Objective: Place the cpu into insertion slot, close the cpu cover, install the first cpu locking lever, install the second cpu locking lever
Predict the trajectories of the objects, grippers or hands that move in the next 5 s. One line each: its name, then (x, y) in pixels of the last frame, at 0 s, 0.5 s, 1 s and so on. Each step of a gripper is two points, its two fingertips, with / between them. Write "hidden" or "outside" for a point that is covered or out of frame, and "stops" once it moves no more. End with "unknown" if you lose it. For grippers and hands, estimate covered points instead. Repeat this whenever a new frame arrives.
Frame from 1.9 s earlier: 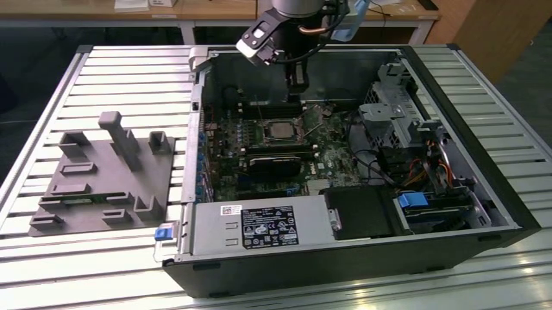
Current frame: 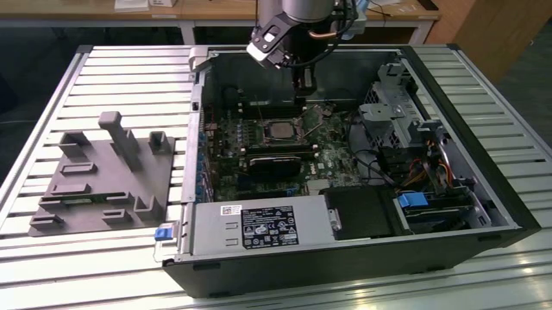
gripper: (299, 109)/(299, 109) (299, 109)/(299, 109) (301, 109)/(301, 109) (303, 109)/(303, 109) (305, 109)/(305, 108) (306, 109)/(306, 108) (308, 109)/(308, 108) (310, 108)/(310, 108) stops

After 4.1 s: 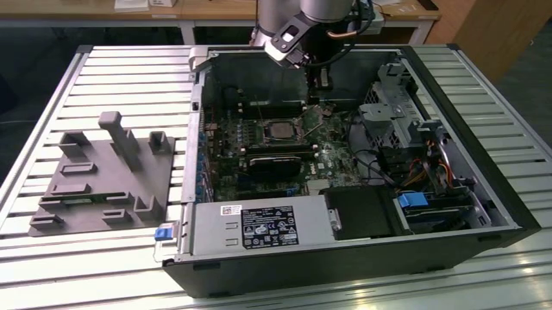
gripper: (312, 108)/(312, 108) (313, 108)/(313, 108) (313, 108)/(313, 108) (314, 109)/(314, 108) (316, 110)/(316, 110) (320, 111)/(320, 111) (323, 112)/(323, 112) (323, 113)/(323, 113) (324, 113)/(324, 113) stops

